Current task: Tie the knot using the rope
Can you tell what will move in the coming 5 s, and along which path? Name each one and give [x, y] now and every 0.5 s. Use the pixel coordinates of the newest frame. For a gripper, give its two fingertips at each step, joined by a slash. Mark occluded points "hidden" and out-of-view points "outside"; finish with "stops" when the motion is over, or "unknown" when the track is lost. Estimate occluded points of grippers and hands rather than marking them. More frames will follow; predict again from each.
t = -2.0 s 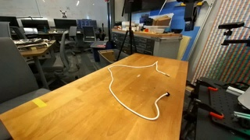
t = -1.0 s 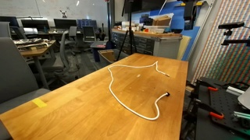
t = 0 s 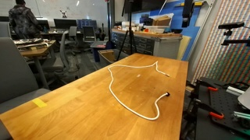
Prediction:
white rope: [137, 89] [137, 89] [137, 89] [137, 89] [137, 89] [137, 89] [137, 89] [137, 89] [136, 88] [139, 84] [140, 74]
gripper: [186, 26]/[184, 27] [174, 9]/[176, 5] [172, 13]/[176, 10] [174, 49]/[185, 56] [169, 81]/[186, 96] [165, 89]/[181, 106] [158, 91]/[171, 107] [153, 97]/[163, 112] [148, 104]/[154, 115] [156, 94]/[156, 95] [161, 67]/[161, 67]

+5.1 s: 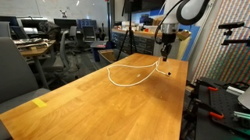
white rope: [140, 72] [144, 66] [145, 67] [145, 69] stops
gripper: [165, 61]/[165, 61] [176, 47]/[176, 47] [176, 55]/[173, 57] [181, 58]/[175, 62] [175, 70]/[165, 75] [177, 70]/[166, 74] [175, 78]/[164, 81] [167, 77]/[162, 78] [161, 75]/[161, 75] [148, 63]/[148, 63] [147, 58]/[143, 58]

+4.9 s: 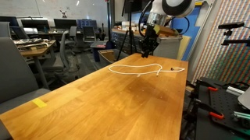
white rope: [145, 70] [145, 70] [145, 70] [145, 70] [145, 70] [144, 70] [143, 71] [142, 75] [141, 79] [141, 77] [140, 75]
gripper: [146, 57]/[143, 57] [160, 65]/[151, 67] [166, 70]/[154, 72] [166, 74]/[155, 76] [160, 75]/[157, 75] [155, 74]/[154, 74] [139, 71]/[137, 71] [129, 84]/[128, 84] [133, 76]/[132, 77] [133, 69]/[132, 69] [122, 64]/[121, 64]

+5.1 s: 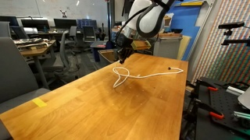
gripper: [122, 63]/[121, 63] [124, 63]/[123, 63] [126, 64]/[120, 65] [132, 62]/[124, 65] [133, 67]/[125, 70] [131, 67]/[122, 70] [126, 63]/[117, 65] [126, 63]/[118, 65] [128, 66]/[120, 69] [127, 67]/[123, 69] [127, 68]/[127, 68]

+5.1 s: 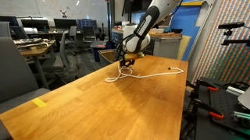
gripper: [127, 68]/[127, 68] [126, 65]/[126, 65] [128, 63]/[122, 63] [140, 56]/[131, 59] [146, 65]/[138, 69] [140, 63]/[132, 65] [132, 60]/[124, 62] [128, 61]/[123, 65] [129, 63]/[126, 66] [131, 62]/[126, 66] [129, 66]/[126, 70]

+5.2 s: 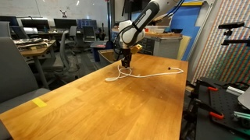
white rope: [140, 73] [140, 73] [141, 72] [142, 72] [142, 69] [142, 67] [142, 72] stops
gripper: [129, 67]/[127, 69] [129, 67]/[129, 67] [132, 66]/[132, 66] [134, 66]/[134, 66] [134, 58]/[133, 58] [131, 51]/[130, 51] [126, 67]/[125, 67] [124, 64]/[121, 66] [128, 63]/[121, 65] [133, 53]/[127, 54] [136, 52]/[130, 54]

